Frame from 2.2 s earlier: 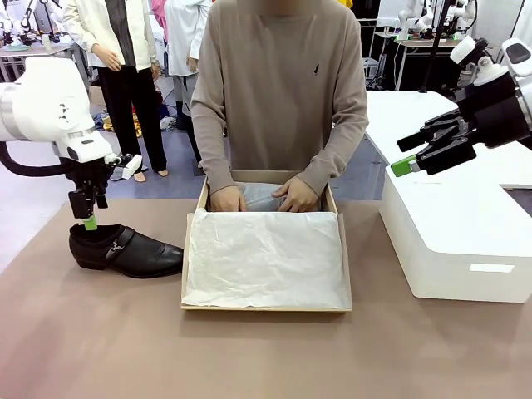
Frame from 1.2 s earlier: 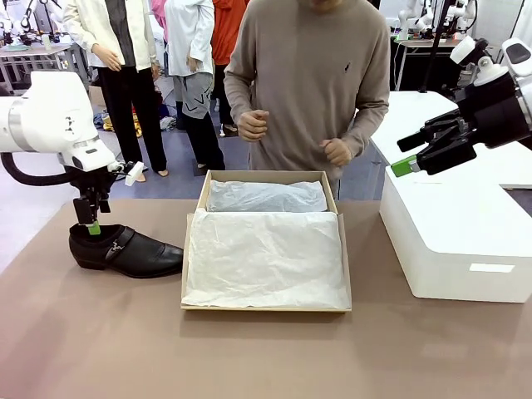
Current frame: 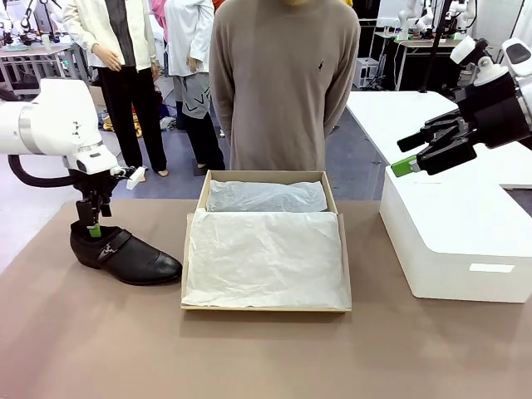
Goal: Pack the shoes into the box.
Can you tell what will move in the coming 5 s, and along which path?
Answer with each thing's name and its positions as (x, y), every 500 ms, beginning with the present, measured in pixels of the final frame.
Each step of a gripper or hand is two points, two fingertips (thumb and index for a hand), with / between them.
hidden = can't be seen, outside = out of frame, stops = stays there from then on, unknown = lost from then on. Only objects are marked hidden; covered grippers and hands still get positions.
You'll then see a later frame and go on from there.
black leather shoe: (125, 254) (125, 254) (125, 254) (125, 252) (123, 243) (113, 215) (102, 187) (105, 181) (106, 185) (113, 176) (123, 171)
robot's left gripper: (96, 234)/(108, 216) (96, 241)/(110, 223) (100, 245)/(111, 232) (104, 242)/(107, 238) (102, 238)/(103, 237) (77, 208)/(77, 207) (69, 187)/(68, 186) (72, 182)/(72, 181) (73, 185)/(73, 185) (84, 179)/(82, 179) (101, 174)/(99, 174)

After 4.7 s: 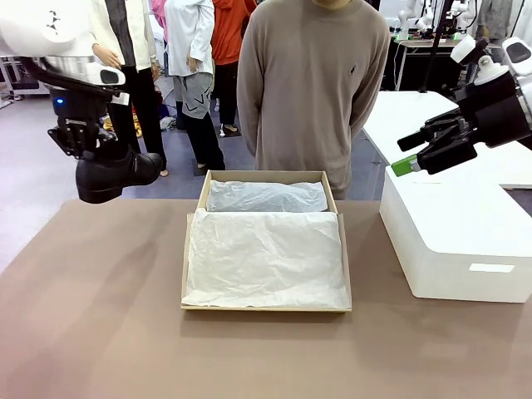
black leather shoe: (116, 172) (124, 171) (122, 173) (139, 169) (168, 169) (169, 170) (173, 171) (199, 169) (223, 169) (227, 169) (235, 170)
robot's left gripper: (91, 176)/(89, 176) (103, 175)/(101, 175) (102, 177)/(100, 176) (124, 173)/(122, 174) (166, 175)/(164, 176) (168, 177)/(166, 177) (174, 179)/(172, 180) (221, 179)/(220, 180) (250, 180)/(249, 180) (252, 180)/(252, 181) (259, 182)/(258, 182)

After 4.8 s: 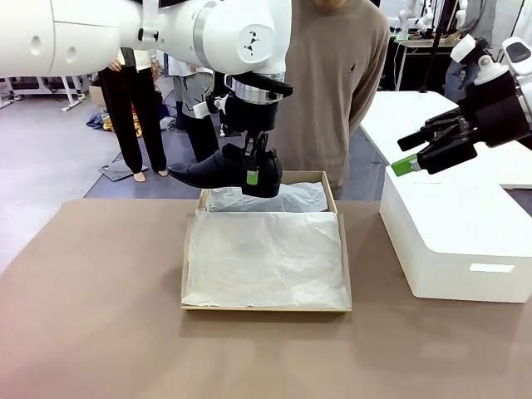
black leather shoe: (229, 170) (245, 170) (261, 175) (269, 179) (270, 182) (272, 186) (270, 190) (269, 195) (267, 200) (265, 207) (264, 224)
robot's left gripper: (253, 181)/(253, 181) (273, 180)/(272, 181) (293, 185)/(293, 186) (302, 185)/(302, 186) (305, 191)/(305, 191) (303, 193)/(303, 194) (302, 198)/(302, 199) (301, 203)/(301, 204) (298, 207)/(298, 208) (296, 211)/(296, 212) (296, 198)/(297, 207)

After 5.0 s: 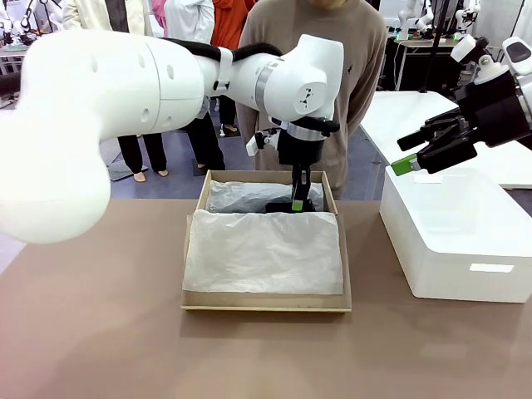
black leather shoe: (264, 224) (264, 224) (264, 224) (264, 224) (264, 224) (264, 223) (264, 222) (266, 212) stops
hand on the left: outside outside outside outside (263, 173)/(258, 182) (270, 171)/(265, 182) (280, 169)/(273, 183) (283, 168)/(276, 185) (278, 169)/(276, 185) stops
hand on the right: outside outside outside (342, 187)/(343, 198) (329, 158)/(334, 169) (308, 170)/(312, 180) (285, 193)/(287, 200) (275, 196)/(276, 202) (278, 210)/(282, 220) (281, 203)/(290, 216) (279, 267)/(299, 301)
robot's left gripper: (296, 198)/(297, 207) (292, 164)/(293, 182) (297, 165)/(298, 185) (297, 165)/(298, 185) (296, 159)/(285, 177) (267, 145)/(232, 154) (263, 148)/(226, 157) (262, 149)/(224, 156) (216, 144)/(173, 141) (159, 143)/(133, 136) (162, 144)/(136, 137)

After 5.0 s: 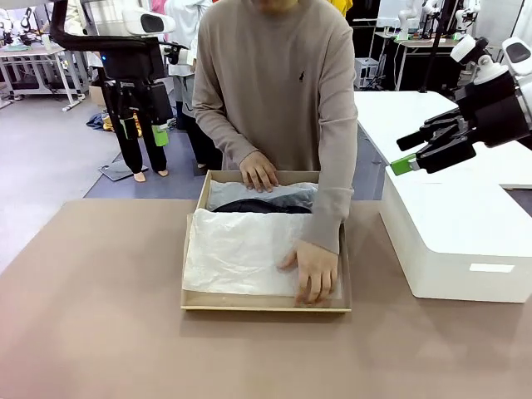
white tissue paper: (263, 254) (263, 239) (263, 224) (263, 209) (266, 196) (267, 193) (265, 196) stops
hand on the left: (277, 170)/(277, 185) (276, 172)/(274, 185) (275, 173)/(271, 185) (274, 174)/(268, 185) (251, 167)/(244, 173) (232, 174)/(220, 179) (238, 176)/(227, 180) (252, 157)/(243, 163) (259, 130)/(253, 140) (249, 163)/(245, 170) outside
hand on the right: (279, 267)/(299, 301) (276, 239)/(291, 267) (273, 211)/(282, 233) (269, 184)/(274, 199) (266, 172)/(271, 184) (266, 170)/(272, 181) (271, 168)/(275, 184) (284, 152)/(288, 172) (301, 131)/(307, 152) (335, 185)/(339, 190) (334, 182)/(337, 188)
robot's left gripper: (162, 144)/(136, 137) (155, 148)/(134, 139) (113, 158)/(116, 141) (121, 175)/(130, 157) (124, 177)/(129, 167) (125, 171)/(126, 170) (124, 170)/(124, 170) (124, 171)/(124, 171) (137, 184)/(137, 184) (137, 202)/(137, 202) (141, 213)/(141, 213)

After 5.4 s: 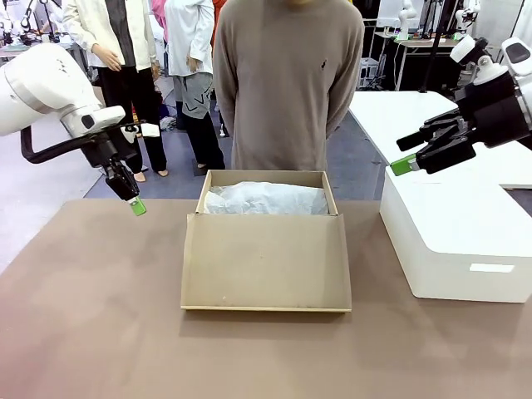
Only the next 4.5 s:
robot's left gripper: (143, 213)/(143, 213) (149, 224)/(149, 224) (164, 234)/(164, 234) (173, 243)/(173, 243) (179, 250)/(179, 250) (185, 255)/(185, 255) (190, 258)/(190, 258) (197, 263)/(197, 263) (197, 265)/(197, 265) (196, 258)/(196, 258)

